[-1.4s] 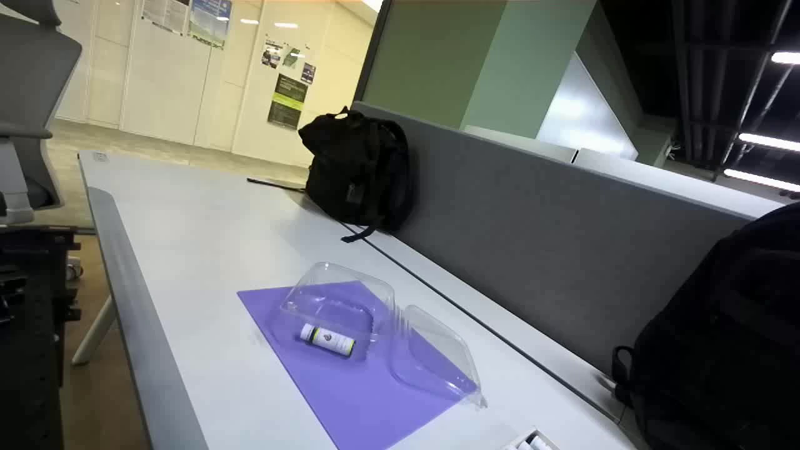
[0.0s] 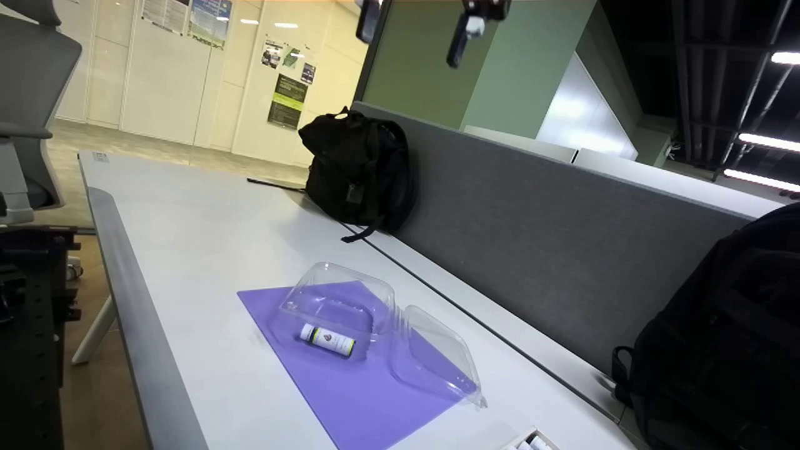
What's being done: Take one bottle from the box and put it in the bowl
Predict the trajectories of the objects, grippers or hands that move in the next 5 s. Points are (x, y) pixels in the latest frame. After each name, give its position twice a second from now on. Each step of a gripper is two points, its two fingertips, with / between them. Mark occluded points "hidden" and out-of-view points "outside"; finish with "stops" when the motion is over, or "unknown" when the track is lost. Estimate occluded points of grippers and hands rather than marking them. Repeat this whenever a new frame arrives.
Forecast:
black Robotiq gripper: (362, 41)/(452, 66) (426, 132)/(525, 159) (428, 131)/(528, 156) (502, 228)/(606, 239) (700, 437)/(799, 449) (698, 440)/(799, 449) (643, 428)/(723, 426) (587, 419)/(643, 406) (556, 449)/(605, 449) (543, 449)/(587, 449) (545, 449)/(579, 449)

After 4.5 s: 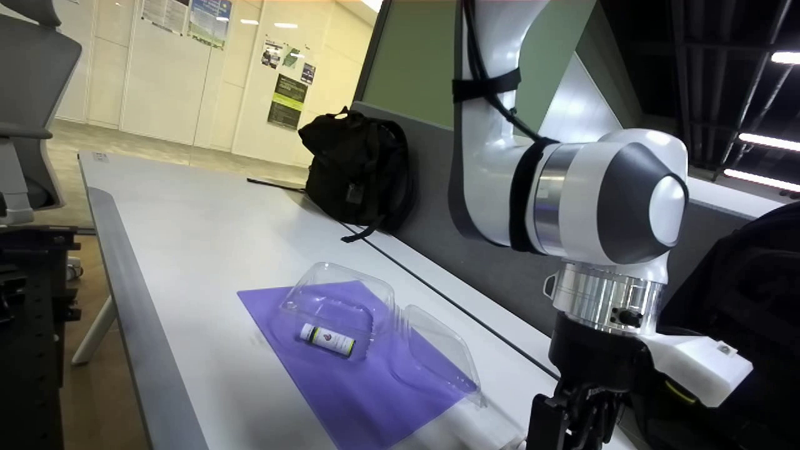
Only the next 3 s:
small white bottle with green-edged label: hidden hidden hidden hidden (550, 374) (450, 304) (374, 280)
black Robotiq gripper: (542, 449)/(588, 449) (545, 449)/(580, 449) (548, 449)/(572, 449) (551, 440)/(567, 439) (553, 388)/(572, 381) (450, 308)/(464, 309) (375, 275)/(389, 279)

